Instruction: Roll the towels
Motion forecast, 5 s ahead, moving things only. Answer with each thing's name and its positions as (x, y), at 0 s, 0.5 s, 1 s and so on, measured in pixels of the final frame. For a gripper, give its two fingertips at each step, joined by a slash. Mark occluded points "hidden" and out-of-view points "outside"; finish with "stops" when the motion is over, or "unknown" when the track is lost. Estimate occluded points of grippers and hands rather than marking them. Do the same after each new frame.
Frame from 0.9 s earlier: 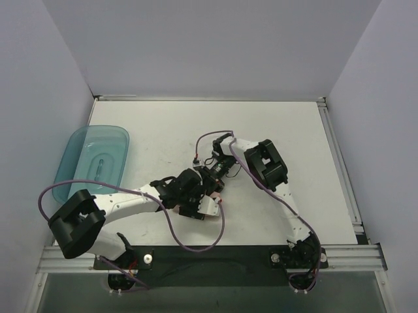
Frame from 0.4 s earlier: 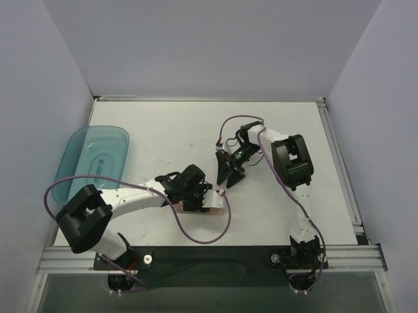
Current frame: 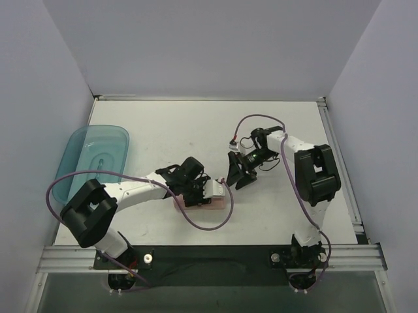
pink rolled towel: (200, 202) (200, 200) (200, 202) (201, 202) (203, 196) (184, 187) (139, 166) (99, 149) (102, 155) (108, 156) (110, 156)
robot's left gripper: (200, 193)/(200, 204) (201, 191)/(202, 202) (200, 190)/(203, 207) (202, 191)/(204, 207) (203, 189)/(206, 202) (182, 186)/(190, 194) (131, 139)/(143, 142) (93, 150)/(106, 149) (94, 155)/(107, 154) (105, 157)/(118, 156) (107, 157)/(120, 157)
robot's right gripper: (226, 186)/(235, 188) (217, 193)/(221, 194) (217, 192)/(219, 193) (218, 191)/(220, 192) (220, 177)/(226, 184) (238, 164)/(249, 173) (246, 166)/(260, 174) stops

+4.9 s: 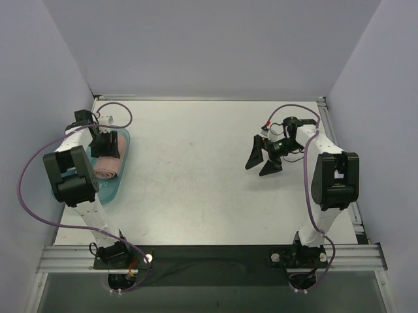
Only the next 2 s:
robot's left gripper: (107, 157)/(119, 157) (110, 157)/(123, 157) (108, 159)/(125, 157) (99, 146)/(118, 146) (129, 117)/(149, 127)
robot's right gripper: (246, 168)/(259, 175) (246, 168)/(259, 175) (246, 168)/(259, 175) (245, 169)/(259, 175) (256, 156)/(271, 161)

